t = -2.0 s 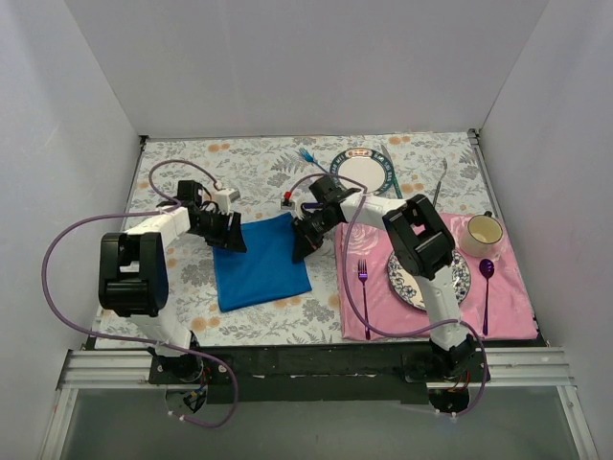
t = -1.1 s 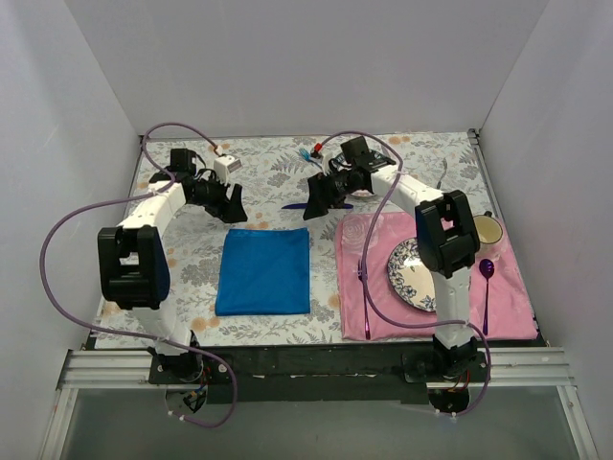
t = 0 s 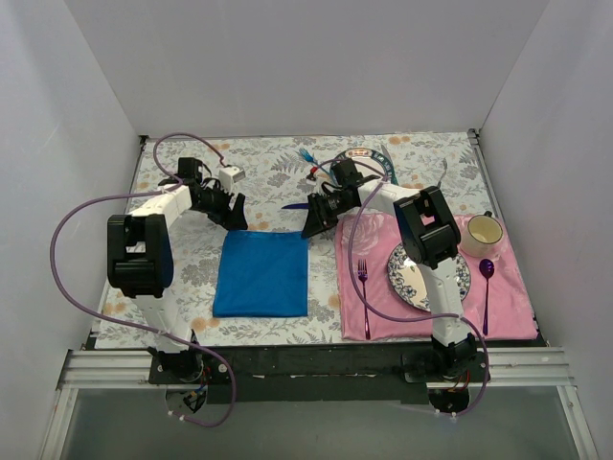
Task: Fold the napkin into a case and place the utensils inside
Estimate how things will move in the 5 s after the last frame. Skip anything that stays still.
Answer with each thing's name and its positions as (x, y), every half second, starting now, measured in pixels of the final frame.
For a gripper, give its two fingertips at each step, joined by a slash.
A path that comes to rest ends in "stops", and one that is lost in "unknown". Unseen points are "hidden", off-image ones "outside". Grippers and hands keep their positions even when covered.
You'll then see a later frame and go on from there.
blue cloth napkin: (262, 275) (262, 275) (260, 276) (258, 284) (257, 292) (256, 298) (255, 292) (255, 286) stops
robot's left gripper: (234, 218)/(247, 227) (213, 216)/(229, 219) (200, 217)/(223, 217) (193, 220)/(216, 218) (193, 226)/(217, 226) (194, 229)/(217, 229) (196, 234)/(219, 234) stops
robot's right gripper: (302, 236)/(305, 236) (300, 236)/(300, 236) (290, 236)/(290, 236) (284, 257)/(284, 257) (288, 280)/(288, 280) (287, 297)/(287, 297) (291, 307)/(291, 307) (292, 273)/(292, 273) (288, 274)/(288, 274) (297, 282)/(290, 275) (296, 276)/(288, 268)

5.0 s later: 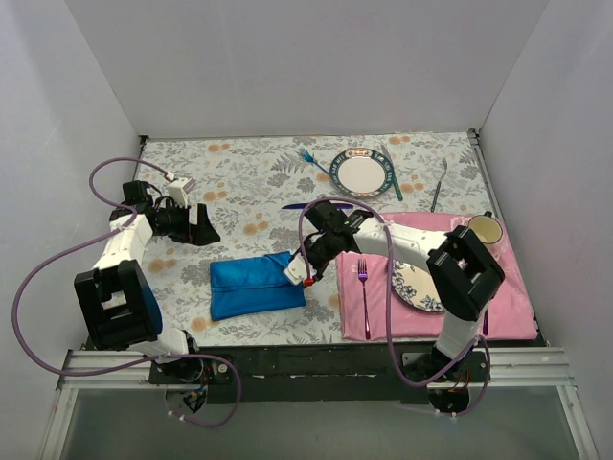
robot's left gripper: (198, 233)/(220, 237) (199, 235)/(220, 240) (199, 238)/(221, 243) (199, 237)/(221, 243) (199, 237)/(220, 243) (203, 242)/(222, 249) (246, 257)/(249, 258) (260, 266)/(261, 266) stops
robot's right gripper: (296, 277)/(289, 269) (297, 280)/(294, 277) (299, 282)/(294, 276) (298, 280)/(295, 277) (295, 275)/(295, 275) (302, 274)/(302, 274) (302, 277)/(302, 277) (301, 276)/(301, 276) (302, 272)/(293, 263) (282, 223)/(282, 223) (289, 246)/(289, 246)

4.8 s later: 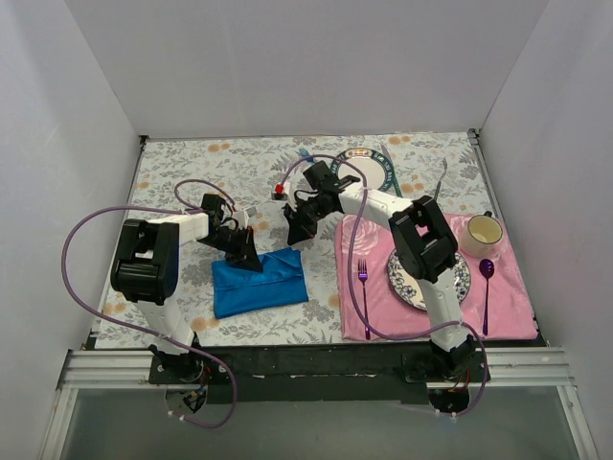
robot's left gripper: (262, 270)/(263, 270) (262, 270)/(262, 270) (262, 270)/(262, 270) (262, 270)/(262, 270) (265, 255)/(267, 254) (284, 253)/(285, 253) (282, 262)/(283, 261) stops
robot's right gripper: (288, 243)/(288, 243) (291, 251)/(291, 251) (285, 242)/(285, 240) (294, 263)/(294, 261) (295, 266)/(295, 265) (295, 266)/(295, 264) (288, 247)/(291, 239) (274, 250)/(280, 253) (273, 263)/(281, 271) (278, 266)/(290, 277) (281, 237)/(285, 240)

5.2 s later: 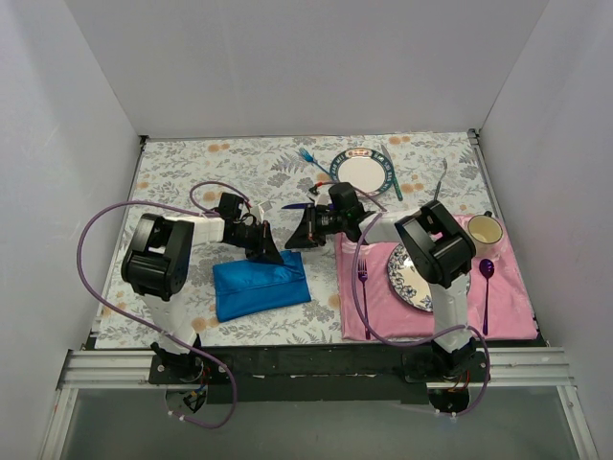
robot's left gripper: (282, 263)/(283, 263) (281, 264)/(282, 264) (282, 264)/(283, 264) (276, 258)/(279, 257) (268, 265)/(269, 265) (268, 265)/(269, 265) (269, 265)/(270, 265) (279, 252)/(281, 251) (289, 262)/(290, 262) (288, 254)/(289, 254) (288, 252)/(289, 252)
robot's right gripper: (286, 245)/(286, 245) (289, 250)/(294, 251) (288, 257)/(292, 258) (290, 258)/(290, 258) (294, 258)/(294, 258) (298, 258)/(298, 258) (300, 259)/(300, 259) (300, 262)/(300, 262) (300, 261)/(300, 261) (293, 239)/(298, 237) (296, 256)/(299, 255)

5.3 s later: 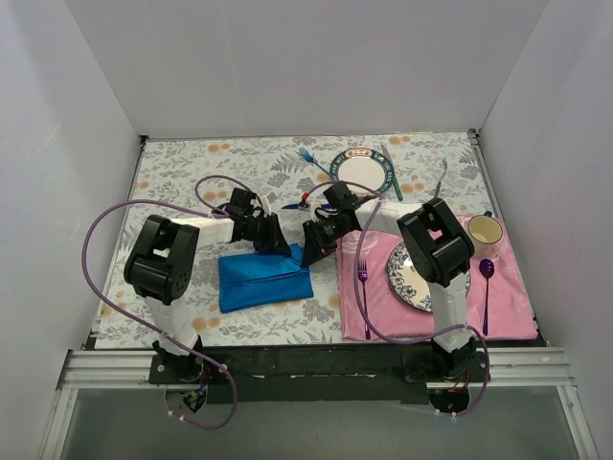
robot's left gripper: (288, 252)/(290, 251) (280, 247)/(288, 254) (301, 296)/(303, 307) (304, 297)/(304, 298) (303, 276)/(305, 279) (295, 294)/(298, 305) (296, 292)/(296, 293) (295, 270)/(295, 271) (285, 268)/(286, 268) stops

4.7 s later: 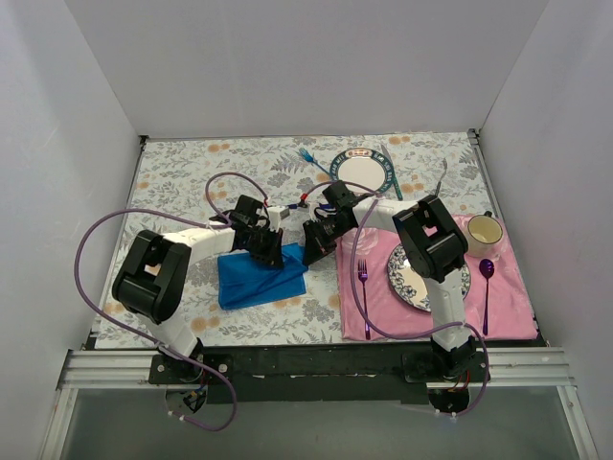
robot's right gripper: (304, 265)/(304, 265) (303, 261)/(305, 260) (299, 242)/(300, 241) (293, 250)/(294, 247) (289, 253)/(291, 246) (292, 258)/(292, 254) (292, 257)/(292, 257) (293, 256)/(293, 256) (297, 250)/(297, 250) (295, 250)/(295, 250) (294, 245)/(299, 235)

